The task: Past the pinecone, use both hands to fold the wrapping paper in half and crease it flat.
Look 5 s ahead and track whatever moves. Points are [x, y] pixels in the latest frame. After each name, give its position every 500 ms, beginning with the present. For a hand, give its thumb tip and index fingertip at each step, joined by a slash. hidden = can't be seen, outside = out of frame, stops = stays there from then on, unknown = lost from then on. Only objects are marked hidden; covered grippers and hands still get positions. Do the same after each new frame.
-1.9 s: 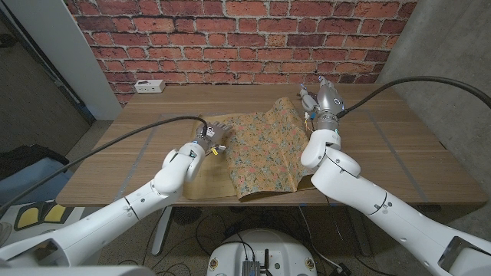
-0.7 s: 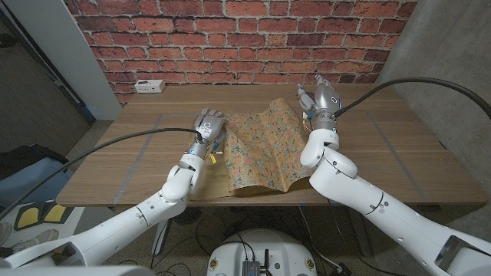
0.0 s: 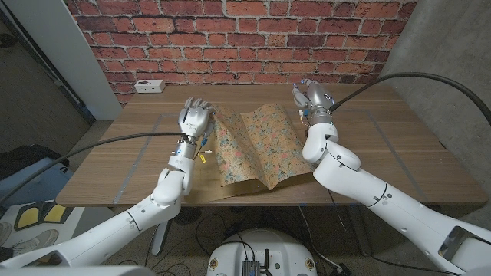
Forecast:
floral wrapping paper: [249, 153] [248, 153] [246, 153] [244, 153] stops
left hand: [213, 120]/[214, 108] [209, 119]/[209, 108] [207, 119]/[208, 109] [206, 119]/[207, 109] [209, 118]/[209, 107] [212, 99]/[209, 93] [207, 83]/[205, 78] [211, 92]/[210, 87] [220, 116]/[220, 113] [223, 129]/[221, 124] [225, 137]/[220, 131]
right hand: [295, 87]/[302, 81] [280, 108]/[282, 98] [277, 130]/[278, 119] [278, 142]/[275, 134] [278, 148]/[274, 139] [277, 150]/[273, 141] [276, 150]/[272, 141] [275, 145]/[274, 134] [272, 136]/[277, 120] [275, 136]/[284, 118] [281, 134]/[288, 124]

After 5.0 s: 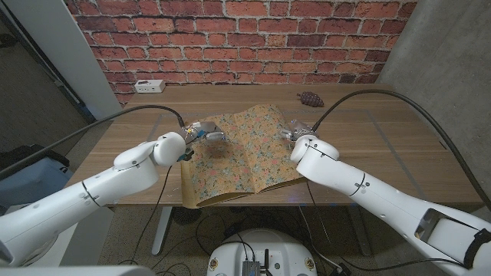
floral wrapping paper: [242, 154] [242, 154] [241, 153] [238, 151] [238, 148] [239, 145] [239, 144] [236, 143] [230, 144] [223, 147] [219, 149]
right hand: [281, 134]/[288, 123] [282, 135]/[288, 128] [282, 130]/[287, 127] [278, 128]/[281, 129] [279, 123]/[278, 125] [287, 109]/[283, 114] [282, 107]/[278, 110] [280, 96]/[273, 103] [279, 90]/[264, 98] [273, 90]/[256, 98] [264, 95]/[250, 104]

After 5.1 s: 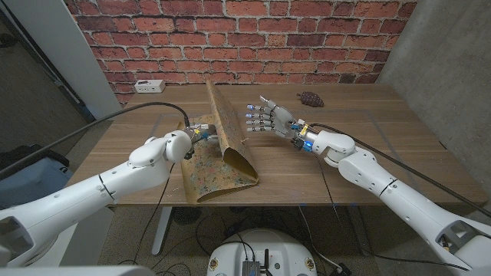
floral wrapping paper: [219, 149] [219, 149] [219, 150] [215, 152] [215, 153] [215, 153] [215, 153] [215, 153] [214, 154] [212, 156] [212, 158]
left hand: [222, 138]/[222, 131] [219, 129]/[219, 120] [219, 112]/[213, 106] [213, 95]/[211, 94] [207, 98]/[205, 95] [204, 113]/[202, 109] [203, 126]/[200, 120] [203, 132]/[200, 128] [205, 137]/[201, 135] [205, 144]/[201, 140] [204, 146]/[200, 142]
right hand: [261, 97]/[248, 107] [259, 99]/[249, 108] [260, 99]/[249, 108] [260, 99]/[249, 108] [260, 98]/[249, 105] [256, 107]/[249, 107] [253, 111]/[248, 109] [250, 114]/[246, 110] [248, 116]/[244, 111] [246, 117]/[241, 113] [241, 123]/[236, 117]

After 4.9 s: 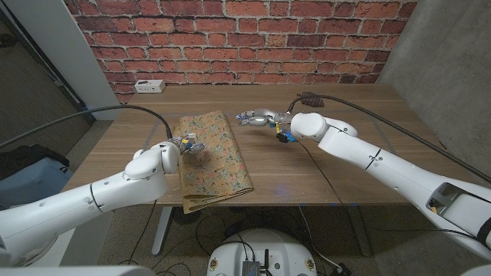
left hand: [204, 146]/[200, 143] [205, 145]/[201, 142] [206, 143]/[202, 140] [208, 142]/[203, 140] stops
right hand: [242, 122]/[236, 117] [239, 126]/[234, 120] [233, 128]/[230, 120] [229, 129]/[226, 121] [231, 135]/[224, 129] [232, 140]/[224, 131] [238, 140]/[235, 132] [242, 145]/[238, 137] [243, 152]/[238, 141] [244, 154]/[238, 141] [245, 151]/[239, 137]

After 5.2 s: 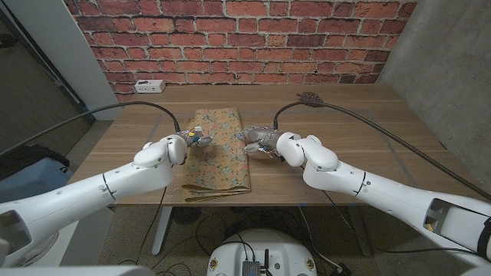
floral wrapping paper: [217, 154] [219, 153] [219, 153] [220, 152] [222, 152] [225, 150] stops
left hand: [212, 140]/[206, 137] [213, 139]/[208, 136] [214, 139]/[209, 136] [214, 139]/[209, 136] [215, 139]/[212, 135] [216, 129]/[213, 122] [216, 117]/[213, 108] [215, 114]/[210, 105] [212, 110]/[208, 102] [206, 106]/[206, 98] [200, 103]/[203, 96]
right hand: [245, 149]/[240, 134] [245, 157]/[239, 141] [243, 169]/[237, 154] [244, 171]/[237, 156] [245, 170]/[236, 155] [247, 164]/[241, 148] [249, 156]/[245, 141] [251, 134]/[249, 121] [253, 115]/[254, 103] [262, 103]/[263, 92] [272, 97]/[274, 87]

